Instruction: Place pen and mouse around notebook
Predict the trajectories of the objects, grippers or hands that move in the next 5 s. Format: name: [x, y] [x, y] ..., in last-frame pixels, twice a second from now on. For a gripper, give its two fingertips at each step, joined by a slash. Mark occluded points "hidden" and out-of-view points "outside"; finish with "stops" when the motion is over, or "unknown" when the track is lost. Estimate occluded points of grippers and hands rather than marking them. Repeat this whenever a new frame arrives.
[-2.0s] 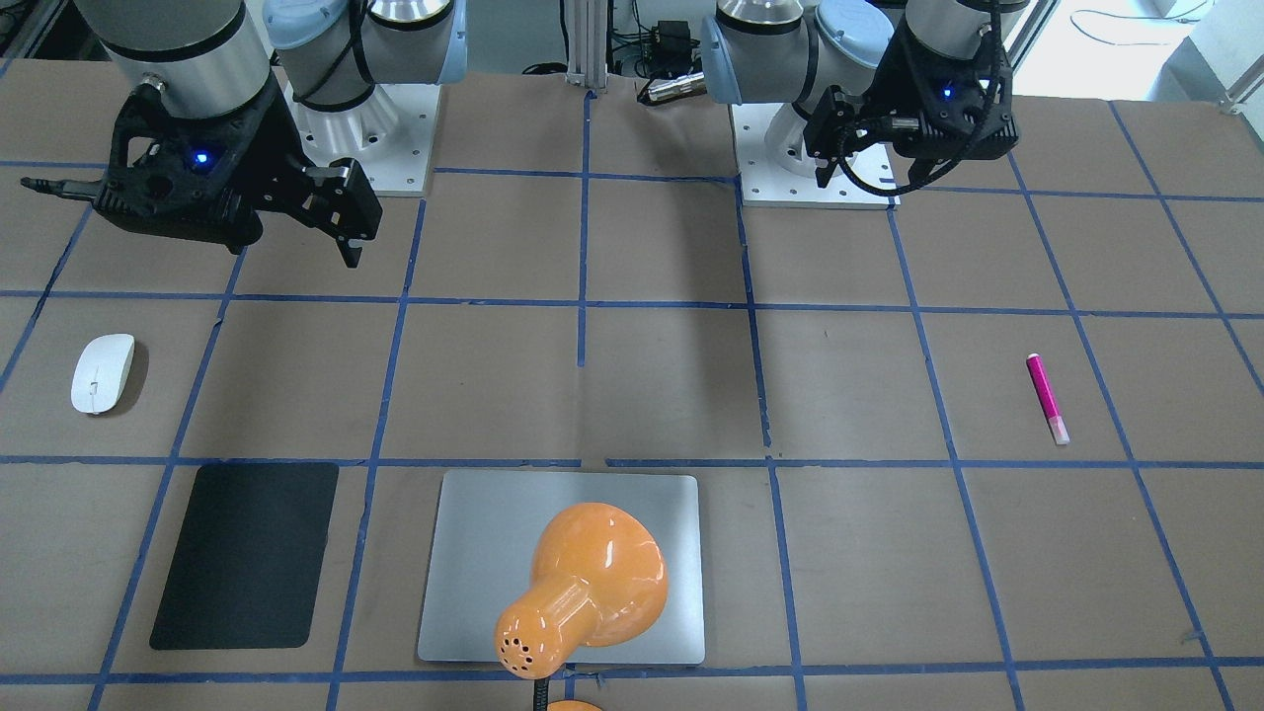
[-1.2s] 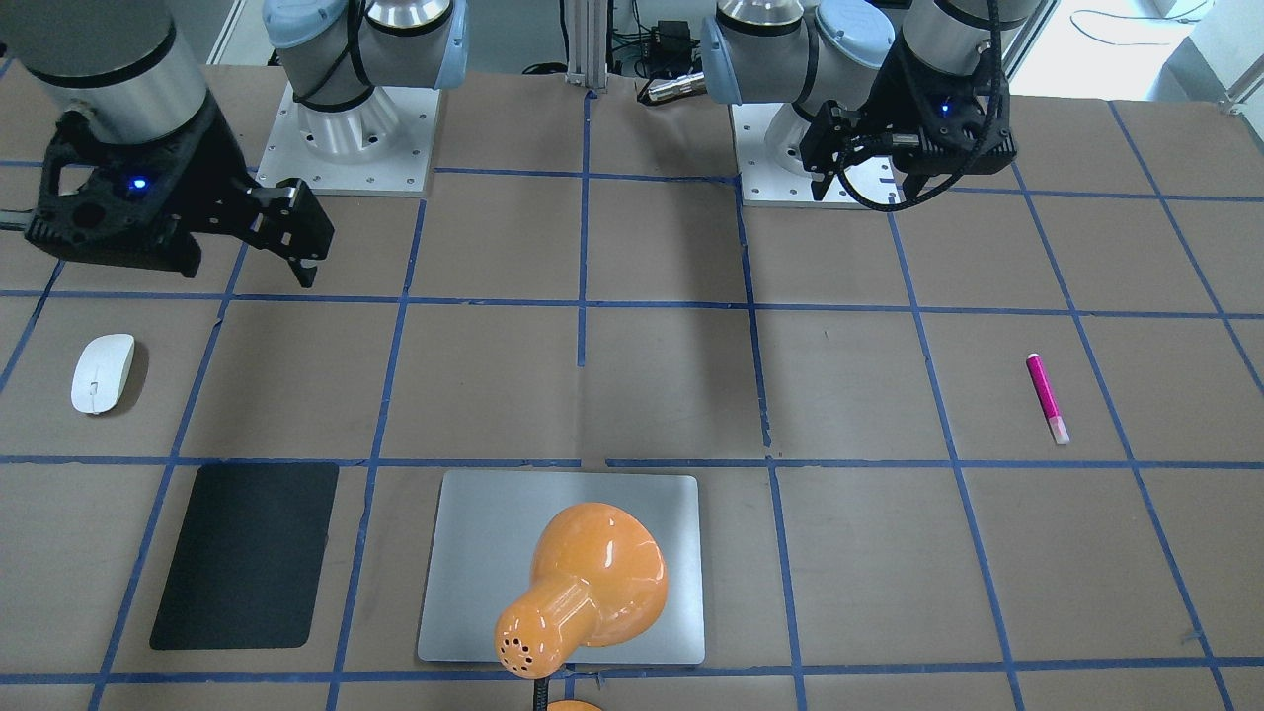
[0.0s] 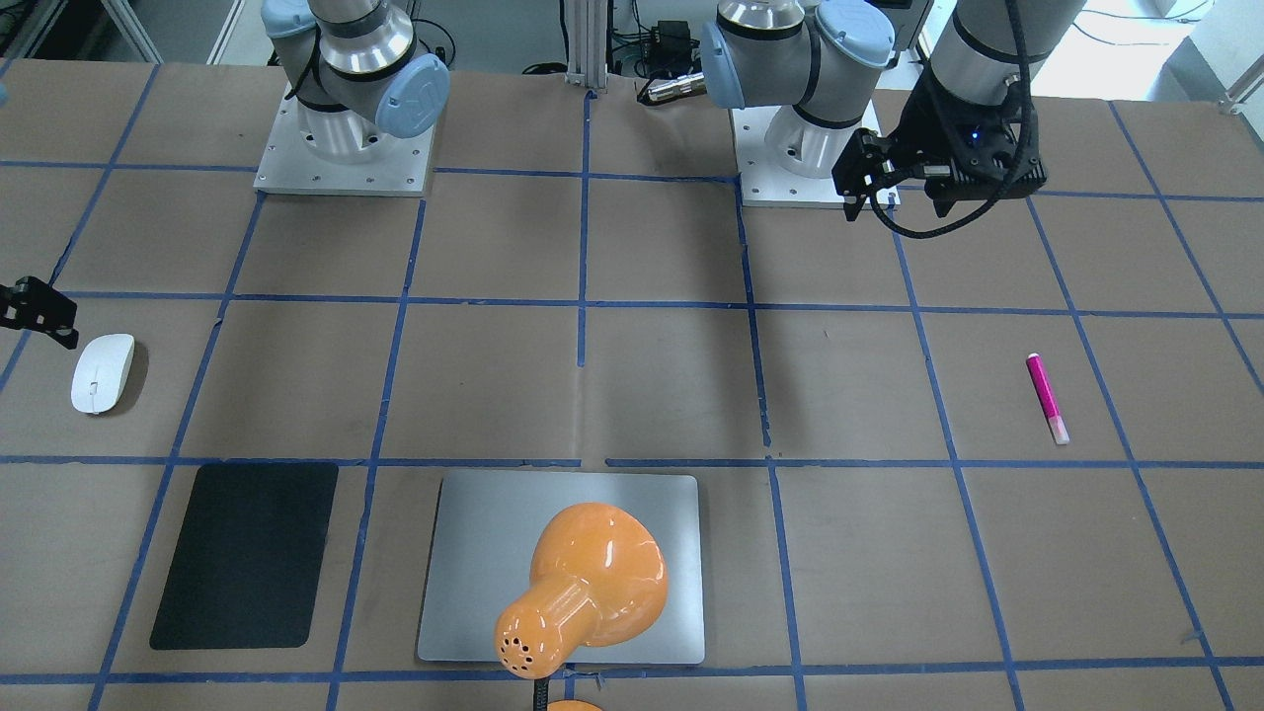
white computer mouse: [103, 373] [103, 373] [103, 373] [102, 376] [101, 386] [99, 397] [139, 445] [207, 521] [232, 547] stops
robot's left gripper: [932, 212]/[850, 215] [988, 232]/[908, 234] [1052, 242]/[978, 245] [1088, 283]/[1020, 289] [1097, 320]/[1034, 327] [1082, 364]/[1023, 369] [1077, 382]/[1021, 388] [1062, 387]/[1023, 391] [1052, 389]/[1027, 392] [1049, 386]/[1032, 388] [1049, 384]/[1039, 386]
robot's right gripper: [72, 343]/outside [128, 371]/[50, 378] [139, 379]/[65, 385] [138, 380]/[81, 383] [128, 380]/[80, 381] [129, 412]/[79, 408] [191, 516]/[138, 513] [253, 553]/[201, 551] [263, 555]/[210, 554] [259, 539]/[176, 537] [256, 394]/[158, 385]

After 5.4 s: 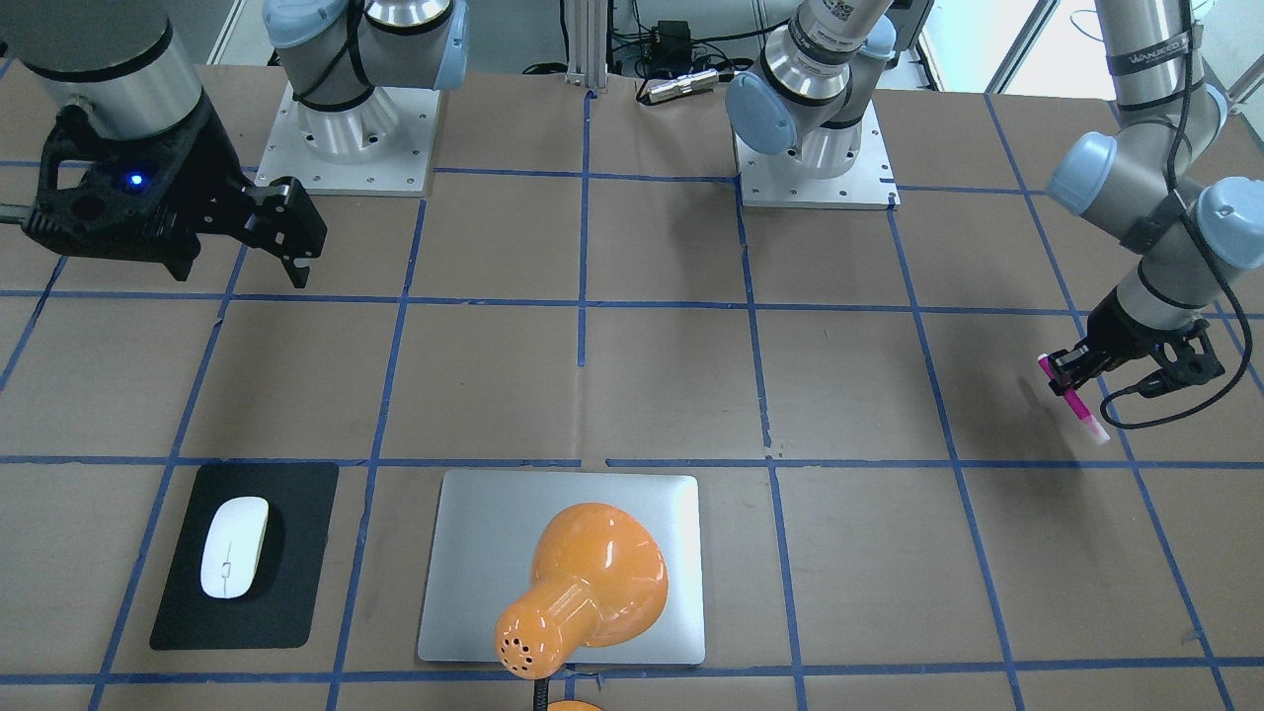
pink pen: [1072, 399] [981, 424] [854, 412] [726, 397] [671, 394] [616, 391] [599, 397] [588, 403] [579, 409] stops
robot's left gripper: [1061, 388]/[1051, 391] [978, 414]/[969, 420] [835, 411]/[829, 420] [715, 388]/[710, 398] [652, 384]/[648, 394] [605, 385]/[602, 395] [580, 385]/[577, 395] [570, 390]/[566, 404] [620, 378]/[583, 428] [732, 400]/[670, 433] [839, 372]/[763, 387]
robot's right gripper: [300, 278]/[192, 271] [323, 262]/[216, 256] stops

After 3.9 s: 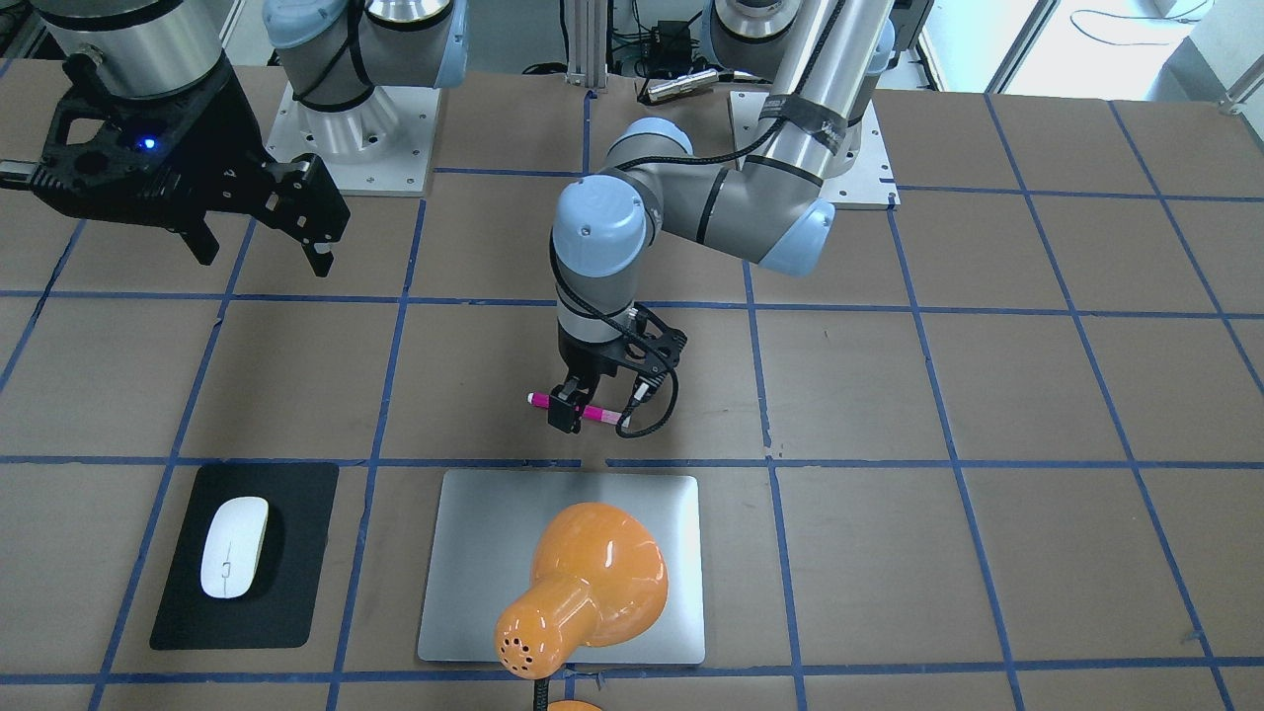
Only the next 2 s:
robot's left gripper: [604, 376]/[573, 423] [717, 401]/[658, 437] [823, 380]/[749, 398] [912, 299]/[830, 302] [925, 237]/[839, 238]

